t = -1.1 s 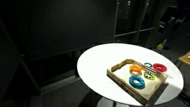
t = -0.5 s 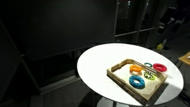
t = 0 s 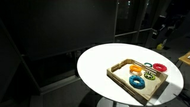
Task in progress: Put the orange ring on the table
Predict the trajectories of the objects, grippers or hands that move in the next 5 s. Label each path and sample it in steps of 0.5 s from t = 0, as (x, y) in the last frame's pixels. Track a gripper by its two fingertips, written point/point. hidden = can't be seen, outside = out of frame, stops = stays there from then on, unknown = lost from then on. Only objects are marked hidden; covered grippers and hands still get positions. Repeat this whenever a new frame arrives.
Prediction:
orange ring: (135, 69) (135, 69) (135, 69) (135, 69) (135, 69) (135, 69) (135, 69) (135, 68) (135, 67) (134, 65) (136, 62)
gripper: (166, 38)/(154, 39) (155, 47)/(145, 49) (152, 50)/(143, 53) (152, 52)/(143, 55) (147, 59)/(138, 61) (140, 64)/(131, 67) (137, 66)/(128, 69) (135, 68)/(127, 71) (132, 69)/(128, 71) (131, 68)/(130, 69) (133, 62)/(131, 63)

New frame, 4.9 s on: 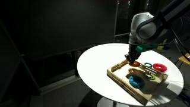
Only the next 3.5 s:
orange ring: (134, 64) (141, 58) (148, 57) (153, 61) (154, 63) stops
gripper: (132, 65)/(130, 65) (138, 57)/(136, 58) (146, 57)/(144, 58) (151, 61)/(149, 61) (153, 63)/(149, 64) (156, 61)/(145, 62) (159, 58)/(148, 61) (158, 54)/(149, 57)

